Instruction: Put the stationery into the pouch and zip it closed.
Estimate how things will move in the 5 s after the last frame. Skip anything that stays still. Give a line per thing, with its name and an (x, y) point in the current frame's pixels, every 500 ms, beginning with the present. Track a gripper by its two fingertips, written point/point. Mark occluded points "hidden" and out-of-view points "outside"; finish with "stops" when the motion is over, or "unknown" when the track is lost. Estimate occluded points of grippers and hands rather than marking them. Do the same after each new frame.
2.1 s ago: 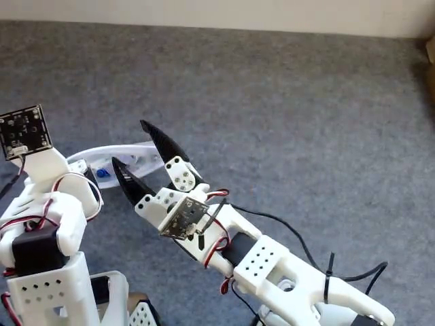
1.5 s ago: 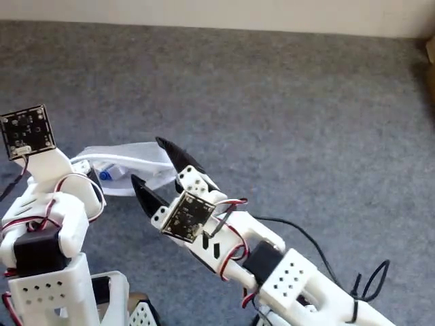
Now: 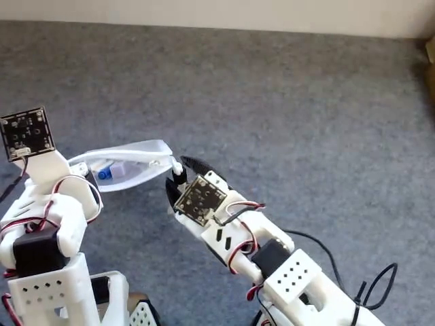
translucent white zipper pouch: (117, 166) (118, 167) (127, 164) (158, 162) (195, 161) (208, 160) (219, 161) (220, 159) (221, 156) (222, 154) (222, 151)
left gripper: (86, 176)/(88, 179) (86, 176)/(89, 179) (100, 171)/(103, 174) (139, 170)/(142, 174) (179, 177)/(182, 181) (181, 181)/(184, 184) (177, 184)/(180, 188) (188, 183)/(190, 188) (197, 181)/(200, 185) (207, 178)/(209, 182) (211, 174)/(213, 178)
right gripper: (168, 178)/(181, 157) (173, 176)/(181, 167) (185, 200)/(192, 192) (198, 220)/(204, 214) (205, 221)/(210, 215) (213, 212)/(220, 206) (223, 198)/(231, 191) (225, 193)/(234, 185) stops

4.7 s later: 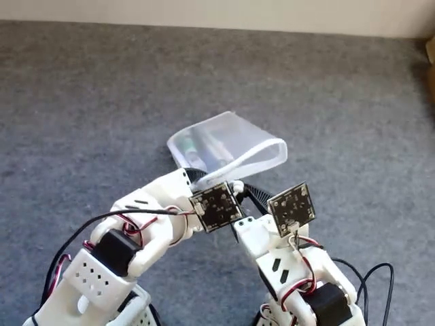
translucent white zipper pouch: (222, 153) (222, 149) (220, 142) (220, 139) stops
left gripper: (211, 177)/(213, 181) (211, 173)/(213, 177) (208, 166)/(210, 170) (204, 162)/(206, 166) stops
right gripper: (228, 190)/(236, 183) (226, 191)/(233, 183) (213, 201)/(219, 195) (224, 174)/(229, 170) (264, 146)/(268, 145) (229, 190)/(249, 176) (202, 202)/(222, 184) (206, 193)/(221, 179) (216, 182)/(225, 174) (223, 175)/(232, 168) (229, 165)/(239, 158)

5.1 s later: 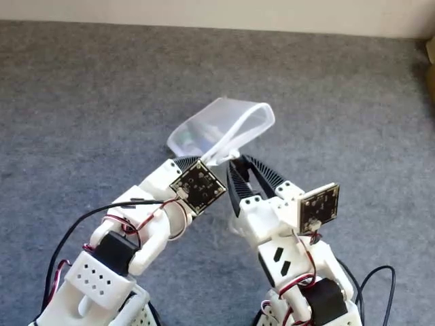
right gripper: (230, 162)/(240, 156) (264, 136)/(268, 134) (241, 170)/(263, 162) (203, 199)/(227, 180) (203, 196)/(226, 177) (202, 195)/(222, 176) (205, 190)/(215, 180) (231, 172)/(240, 165) (240, 161)/(249, 155) (263, 145)/(272, 139) (290, 135)/(299, 129)

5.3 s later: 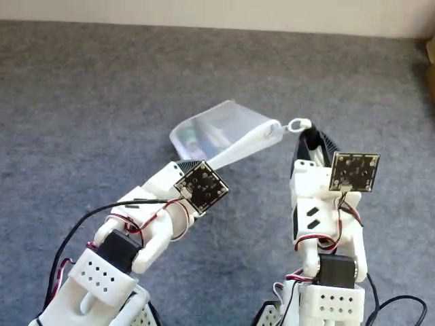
translucent white zipper pouch: (223, 140) (224, 141) (224, 142) (222, 141) (221, 138) (223, 147) (224, 153) (226, 157) (229, 162) (232, 166) (232, 167)
left gripper: (205, 163)/(207, 167) (206, 163)/(208, 168) (206, 164)/(208, 168) (203, 164)/(205, 168) (201, 164)/(203, 168) (196, 167)/(199, 171) (187, 172)/(209, 191) (166, 179)/(190, 198) (142, 188)/(163, 200) (118, 196)/(136, 203) (112, 193)/(128, 199)
right gripper: (303, 132)/(313, 128) (308, 135)/(318, 131) (307, 141)/(317, 137) (282, 162)/(299, 157) (246, 192)/(275, 180) (237, 201)/(270, 186) (237, 197)/(263, 184) (251, 197)/(272, 188) (269, 200)/(285, 194) (287, 202)/(297, 199) (292, 205)/(301, 203)

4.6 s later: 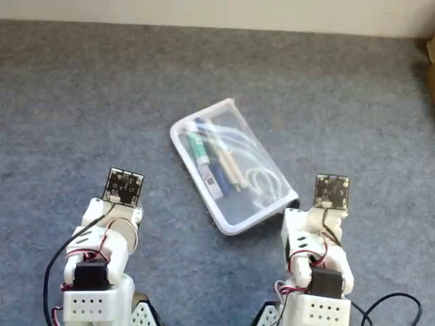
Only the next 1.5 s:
left gripper: (113, 198)/(130, 203) (112, 192)/(128, 198) (117, 208)/(129, 213) (120, 223)/(129, 226)
right gripper: (291, 202)/(300, 200) (292, 206)/(301, 203) (292, 229)/(300, 227) (292, 229)/(300, 227)

